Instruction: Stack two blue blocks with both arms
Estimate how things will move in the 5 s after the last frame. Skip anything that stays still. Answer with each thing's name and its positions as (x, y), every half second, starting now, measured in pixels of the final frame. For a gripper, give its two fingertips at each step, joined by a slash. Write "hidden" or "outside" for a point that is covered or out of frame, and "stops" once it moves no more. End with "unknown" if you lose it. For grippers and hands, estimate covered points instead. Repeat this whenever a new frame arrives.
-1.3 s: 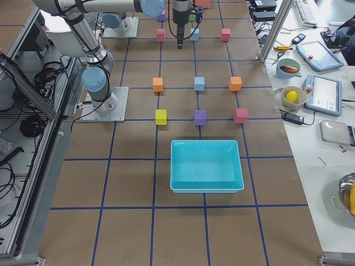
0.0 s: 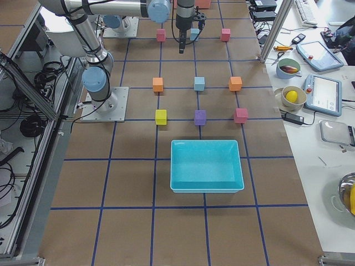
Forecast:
light blue block: (199, 84) (199, 84) (199, 84) (199, 84) (199, 84) (198, 79) (192, 71) (186, 61) (182, 57) stops
right gripper: (181, 53)/(181, 48) (189, 65)/(189, 59) (196, 77)/(196, 70) (203, 87)/(202, 80) (202, 87)/(202, 81) (201, 82)/(201, 77) (195, 73)/(195, 68) (188, 64)/(188, 59) (184, 59)/(184, 54) (184, 60)/(184, 54) (190, 59)/(190, 53)
left gripper: (184, 27)/(184, 22) (187, 28)/(187, 24) (191, 30)/(191, 25) (195, 32)/(195, 27) (196, 35)/(196, 30) (196, 36)/(196, 31) (196, 36)/(196, 32) (195, 36)/(195, 32) (195, 35)/(195, 31) stops

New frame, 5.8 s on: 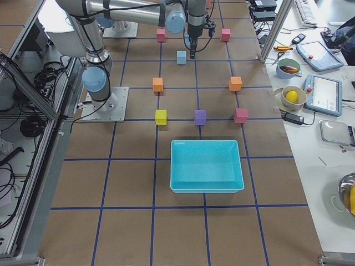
light blue block: (189, 39) (186, 42) (182, 45) (181, 47) (180, 48) stops
right gripper: (192, 59)/(192, 53) (191, 56)/(191, 50) (189, 53)/(189, 47) (187, 52)/(187, 46) (185, 51)/(185, 46) stops
left gripper: (191, 40)/(191, 37) (187, 44)/(187, 40) (184, 48)/(184, 43) (183, 50)/(183, 45) (182, 51)/(182, 46) (182, 52)/(182, 47) (182, 53)/(182, 48) (183, 52)/(183, 47) (183, 48)/(183, 42) (183, 43)/(183, 38) (183, 37)/(183, 32)

